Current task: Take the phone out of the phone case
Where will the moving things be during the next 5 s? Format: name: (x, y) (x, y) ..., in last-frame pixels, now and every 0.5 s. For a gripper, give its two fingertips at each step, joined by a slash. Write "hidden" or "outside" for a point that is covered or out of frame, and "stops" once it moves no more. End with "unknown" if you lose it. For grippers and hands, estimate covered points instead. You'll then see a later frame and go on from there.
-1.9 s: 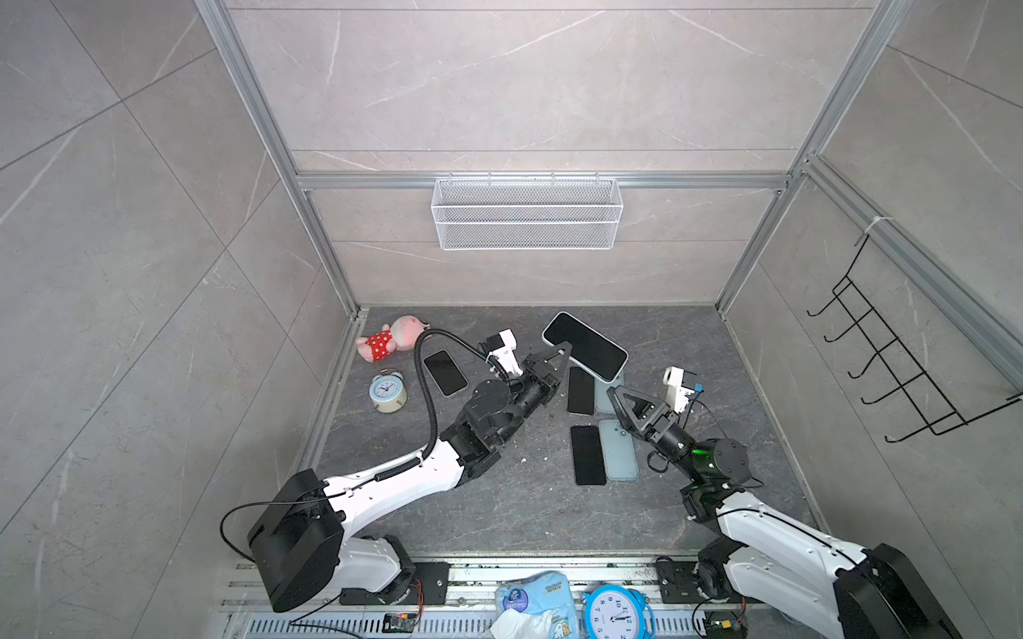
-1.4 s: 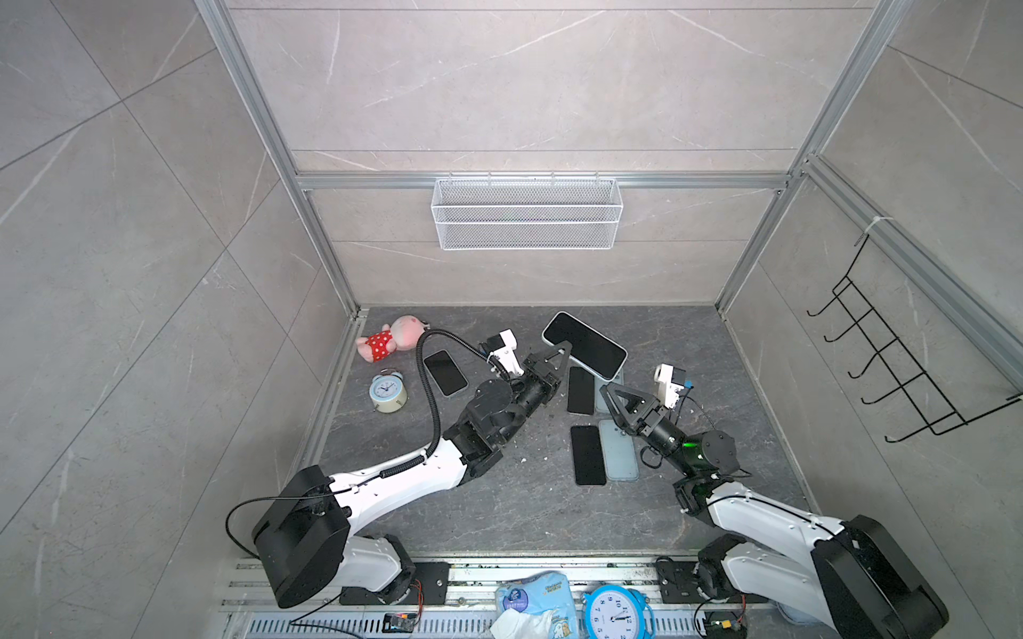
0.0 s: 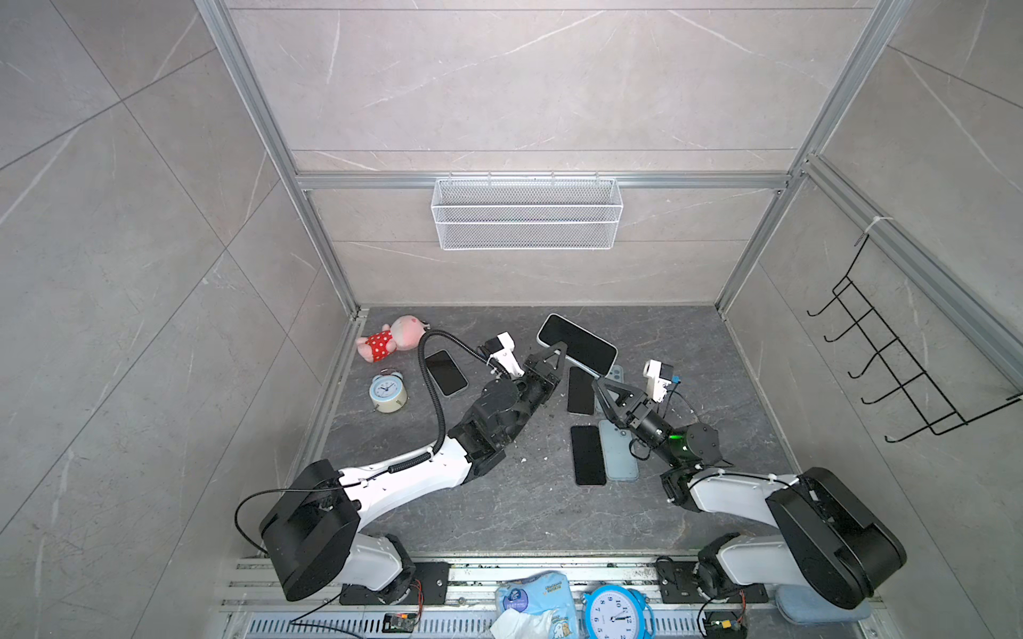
black smartphone: (577, 345) (569, 350) (518, 340) (548, 359) (560, 366) (561, 367) stops
light blue phone case: (577, 345) (569, 350) (518, 340) (548, 359) (560, 366) (561, 367) stops
robot's left gripper: (566, 348)/(567, 346) (556, 353)/(557, 351) (505, 341)/(507, 339) (539, 356)/(541, 355) (546, 358)/(547, 359) (548, 359)/(548, 362) (548, 360)/(548, 362) (548, 362)/(548, 365) (548, 362)/(548, 365) (550, 359)/(550, 361) (560, 356)/(560, 357)
robot's right gripper: (599, 379)/(593, 382) (608, 377)/(603, 382) (633, 354)/(643, 357) (608, 397)/(615, 392) (582, 425)/(584, 411) (580, 417)/(580, 403) (580, 419)/(579, 406) (579, 418)/(579, 404) (576, 413)/(576, 405) stops

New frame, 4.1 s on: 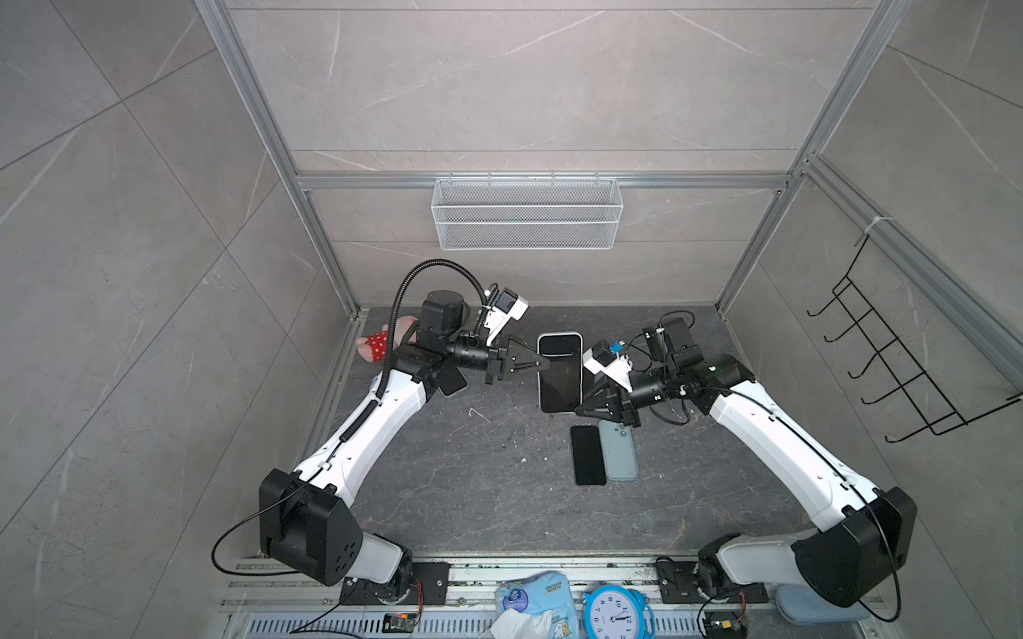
black smartphone: (559, 372) (563, 371) (568, 371) (570, 375) (550, 372) (526, 358) (530, 356) (531, 355) (534, 356) stops
light blue phone case: (559, 372) (563, 371) (568, 371) (570, 375) (550, 372) (526, 358) (530, 356) (531, 355) (534, 356) stops
robot's left gripper: (548, 363)/(548, 365) (552, 358)/(552, 360) (563, 355)/(563, 357) (573, 356)/(573, 356) (547, 345)/(548, 344) (512, 353)/(512, 350) (511, 346)/(512, 343) (514, 344)/(515, 341) stops
robot's right gripper: (576, 412)/(576, 406) (575, 415)/(574, 411) (573, 417)/(572, 412) (563, 407)/(563, 406) (573, 417)/(575, 407) (567, 404)/(570, 404) (564, 390)/(562, 393) stops

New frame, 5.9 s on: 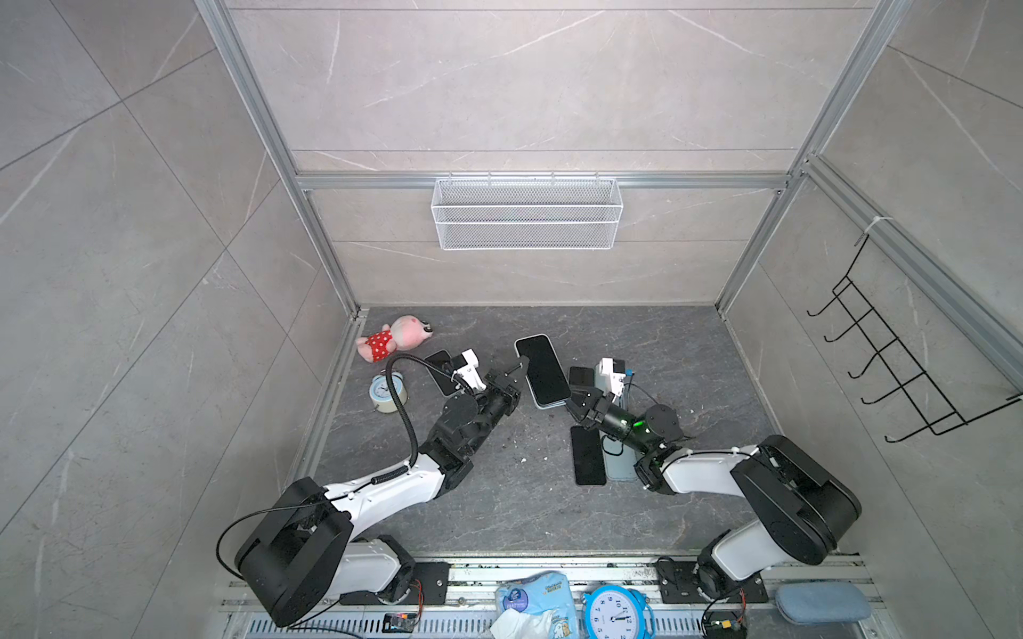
black smartphone: (542, 371) (552, 393) (556, 401) (557, 403) (558, 406) (554, 409) (540, 419) (511, 414) stops
light blue phone case: (542, 371) (552, 394) (556, 403) (557, 404) (558, 406) (555, 409) (545, 415) (548, 385) (547, 392) stops
robot's left gripper: (526, 360)/(527, 358) (516, 390)/(530, 374) (554, 393)/(582, 410) (555, 407)/(579, 433) (553, 396)/(573, 417) (559, 412)/(564, 418) (533, 410)/(535, 413) (514, 413)/(516, 417) (512, 421)/(512, 424) (521, 415)/(521, 421) (508, 394)/(515, 427)
robot's right gripper: (557, 387)/(556, 388) (566, 407)/(566, 408) (567, 412)/(567, 414) (566, 412)/(567, 414) (567, 413)/(567, 415) (566, 413)/(567, 416) (552, 414)/(553, 416) (562, 393)/(563, 395) (560, 403)/(561, 405) (556, 405)/(559, 414) (554, 390)/(564, 414)

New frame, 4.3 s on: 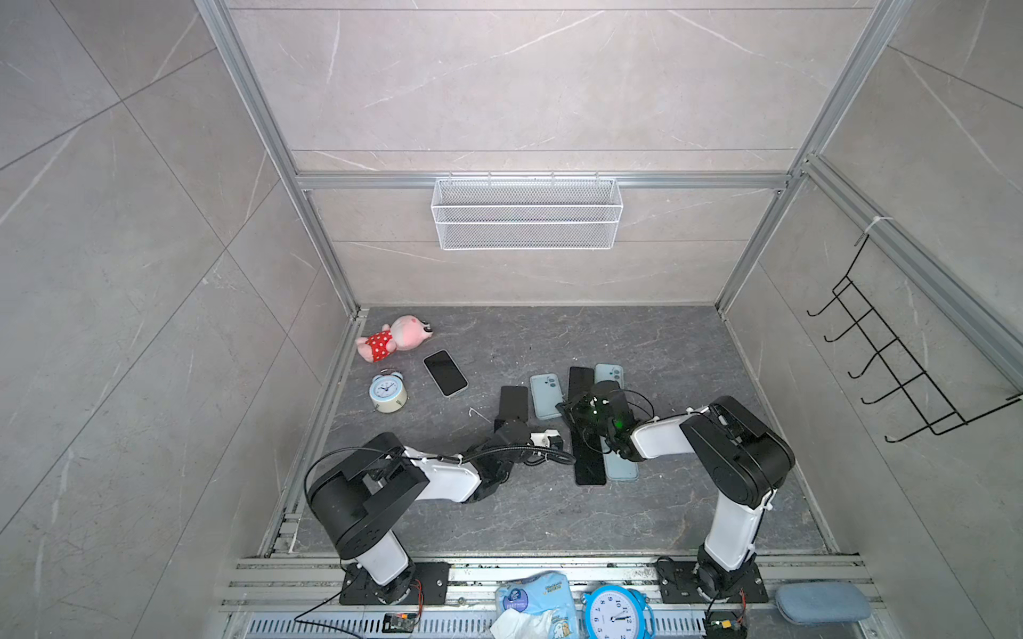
robot's left gripper: (520, 417)/(520, 420) (514, 403)/(515, 436) (490, 369)/(521, 400) (449, 444)/(487, 441) (479, 452)/(488, 450) (494, 438)/(501, 437) (500, 429)/(506, 428) (505, 432)/(512, 431) (431, 403)/(469, 392) (425, 385)/(459, 372) (425, 380)/(459, 367)
robot's right gripper: (557, 406)/(558, 409) (553, 392)/(561, 414) (556, 392)/(570, 416) (565, 400)/(590, 410) (579, 419)/(608, 421) (586, 422)/(615, 422) (588, 426)/(618, 426) (590, 429)/(619, 429) (587, 440)/(615, 435) (567, 437)/(599, 422) (550, 432)/(580, 412)

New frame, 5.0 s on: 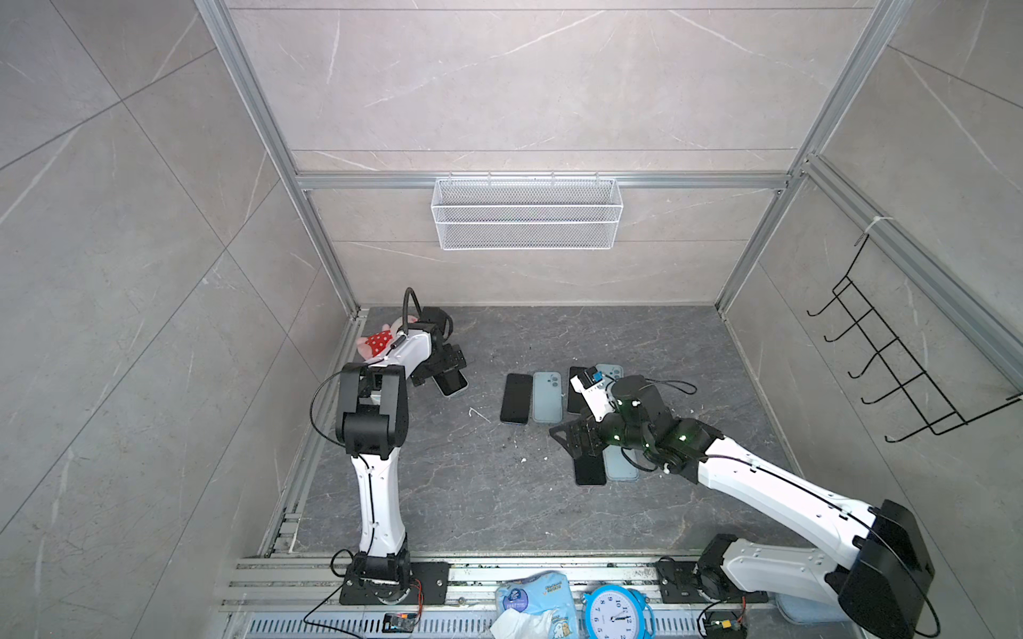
black smartphone in pale case: (446, 374) (445, 374) (446, 383) (467, 399) (476, 405) (475, 406) (475, 406) (475, 406) (475, 415) (476, 429) (488, 427)
robot's left gripper: (425, 380)/(459, 367) (426, 377)/(457, 366) (432, 381)/(457, 372) (447, 406)/(470, 394) (445, 407)/(473, 393) (456, 385)/(492, 383) (456, 392)/(492, 394) (464, 394)/(493, 395) (463, 399)/(488, 395) (465, 418)/(489, 409) (466, 427)/(489, 417)
robot's right gripper: (550, 432)/(580, 412) (519, 411)/(546, 393) (491, 395)/(514, 386) (470, 412)/(490, 411) (469, 414)/(490, 415) (498, 400)/(528, 396) (501, 414)/(530, 408) (499, 416)/(528, 409) (487, 435)/(514, 428) (473, 443)/(498, 441) (474, 438)/(485, 439)

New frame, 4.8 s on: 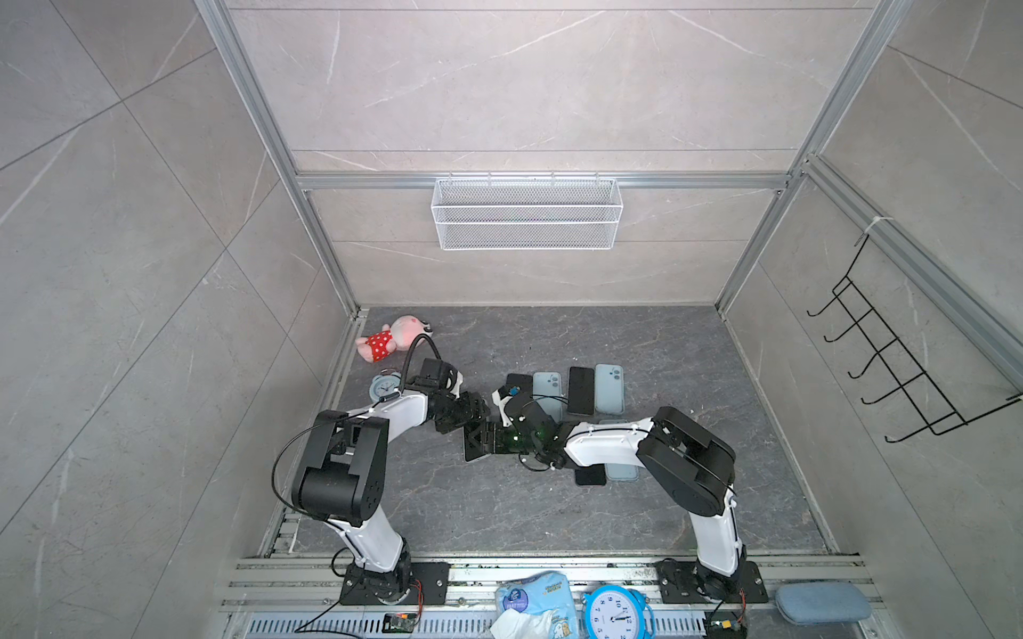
black smartphone in pale case: (476, 436) (501, 417) (525, 398) (545, 386) (541, 396) (537, 398) (535, 397) (526, 389) (523, 385) stops
robot's left gripper: (466, 424)/(489, 414) (463, 429)/(485, 418) (465, 412)/(489, 401) (497, 406)/(512, 400) (520, 399)/(526, 399) (533, 390)/(534, 390) (527, 383)/(528, 382) (512, 381)/(513, 379) stops
robot's right gripper: (469, 438)/(489, 437) (476, 438)/(479, 438) (496, 424)/(499, 424) (555, 387)/(557, 388) (547, 399)/(548, 399) (543, 403)/(544, 403) (551, 405)/(558, 403) (547, 418)/(552, 415) (544, 418)/(546, 417) stops

